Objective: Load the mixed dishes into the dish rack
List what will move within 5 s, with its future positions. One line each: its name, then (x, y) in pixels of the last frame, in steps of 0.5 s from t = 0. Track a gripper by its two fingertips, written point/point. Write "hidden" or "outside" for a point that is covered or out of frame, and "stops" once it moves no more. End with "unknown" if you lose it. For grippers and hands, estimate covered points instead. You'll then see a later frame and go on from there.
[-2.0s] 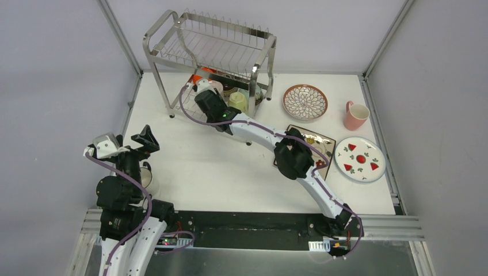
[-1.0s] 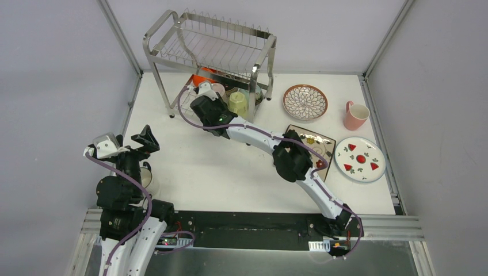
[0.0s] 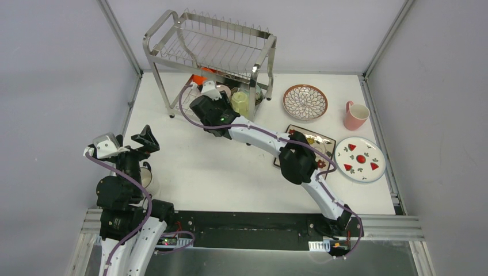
white mug with black handle: (143, 180) (143, 180) (143, 180) (143, 180) (143, 180) (143, 180) (143, 180) (150, 178) (165, 178) (196, 171) (220, 174)
robot's left gripper: (119, 133)/(146, 124) (116, 134)/(143, 123) (111, 134)/(137, 120) (99, 133)/(126, 119) (97, 134)/(125, 121) (97, 134)/(125, 122) (98, 134)/(126, 123) (97, 135)/(125, 124) (98, 134)/(126, 123) (115, 130)/(142, 122) (144, 124)/(169, 121)
robot's right gripper: (222, 106)/(231, 103) (210, 120)/(220, 115) (184, 145)/(195, 139) (165, 160)/(177, 157) (147, 169)/(159, 166) (150, 174)/(162, 170) (149, 175)/(160, 171) (158, 174)/(164, 172) (170, 175)/(172, 174) (201, 162)/(202, 162) (224, 164)/(225, 163)

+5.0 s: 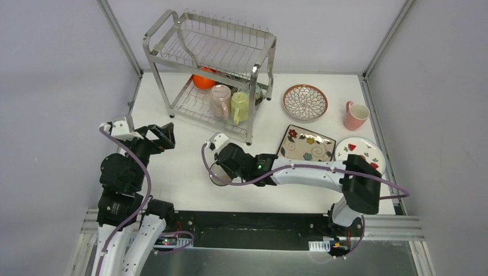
white mug with black handle: (222, 174) (232, 178) (242, 181) (240, 173) (238, 164) (237, 160) (236, 161) (235, 162) (235, 162) (235, 161) (234, 157)
robot's left gripper: (147, 124)/(171, 121) (171, 128)/(191, 126) (188, 132)/(206, 133) (203, 135)/(214, 137) (216, 145)/(221, 145) (220, 158)/(222, 155) (222, 167)/(224, 163) (228, 174)/(229, 172) stops
robot's right gripper: (226, 165)/(227, 164) (243, 172)/(243, 171) (246, 169)/(247, 168) (250, 157)/(251, 156) (241, 156)/(242, 156) (241, 158)/(241, 157) (236, 161)/(236, 161) (232, 162)/(231, 161) (230, 165)/(230, 164) stops

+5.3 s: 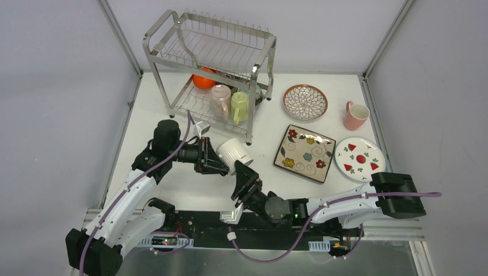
white mug with black handle: (233, 155) (218, 142) (199, 132) (196, 118) (192, 111) (189, 105) (192, 100) (197, 98) (200, 98) stops
robot's left gripper: (229, 168)/(230, 167) (222, 158)/(223, 157) (198, 145)/(200, 145) (195, 133)/(197, 133) (195, 118)/(197, 119) (187, 115)/(189, 115) (192, 110)/(194, 110) (197, 108)/(199, 109) (199, 106)/(202, 107) (200, 104)/(203, 105) (194, 99)/(202, 100)
robot's right gripper: (238, 170)/(235, 162) (243, 175)/(245, 161) (237, 180)/(249, 160) (241, 181)/(261, 162) (251, 176)/(274, 163) (254, 175)/(277, 164) stops

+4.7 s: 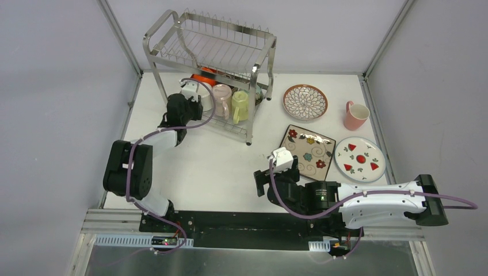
robot's left gripper: (199, 104)/(203, 105) (185, 98)/(204, 100) (183, 120)/(203, 123) (197, 139)/(214, 142) (198, 145)/(215, 146) (195, 145)/(213, 147) stops
robot's right gripper: (256, 176)/(279, 166) (256, 174)/(279, 165) (270, 155)/(294, 154) (299, 135)/(321, 144) (324, 123)/(342, 138) (353, 119)/(359, 128) (360, 119)/(364, 128) (361, 116)/(365, 125) (359, 117)/(362, 123) (360, 122)/(360, 122) (360, 121)/(361, 121)

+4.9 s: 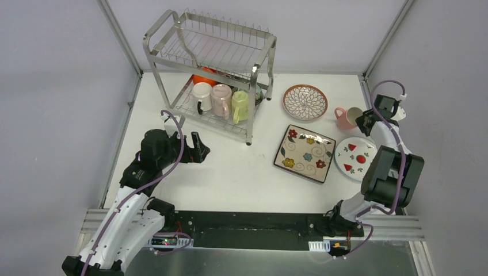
coral pink mug with cream interior: (348, 117) (346, 113) (318, 132) (288, 150) (267, 152) (249, 148) (236, 146) (232, 145) (228, 144) (224, 145) (218, 145)
robot's left gripper: (191, 146)/(210, 148) (194, 147)/(212, 149) (201, 149)/(217, 149) (213, 153)/(225, 148) (226, 164)/(231, 151) (230, 165)/(231, 151) (229, 163)/(229, 150) (230, 157)/(228, 148) (227, 153)/(225, 148) (227, 156)/(226, 152) (226, 159)/(226, 158)
robot's right gripper: (360, 124)/(360, 124) (358, 119)/(358, 119) (330, 137)/(331, 137) (299, 152)/(300, 152) (270, 162)/(271, 162) (256, 148)/(256, 148) (249, 142)/(249, 142) (247, 141)/(247, 141) (243, 140)/(243, 140) (238, 143)/(239, 143) (235, 147)/(237, 146)

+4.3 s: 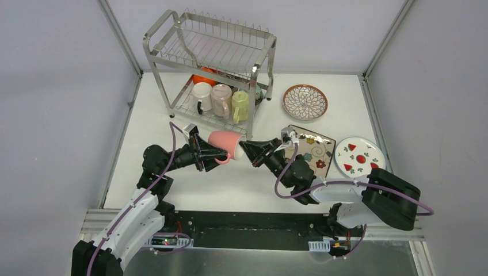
coral pink mug with cream interior: (226, 145) (220, 145) (214, 145) (208, 145) (197, 136) (187, 123) (183, 109) (183, 101) (184, 97) (184, 93) (185, 91)
robot's left gripper: (227, 155)/(225, 150) (227, 158)/(226, 156) (226, 160)/(226, 158) (216, 156)/(217, 155) (198, 149)/(200, 148) (188, 134)/(190, 134) (181, 117)/(184, 117) (179, 112)/(181, 112) (177, 106)/(179, 106) (181, 103)/(183, 103) (182, 102)/(184, 103)
robot's right gripper: (240, 141)/(240, 141) (237, 144)/(237, 144) (235, 160)/(245, 154) (258, 163)/(273, 155) (271, 165)/(286, 159) (276, 167)/(291, 161) stops

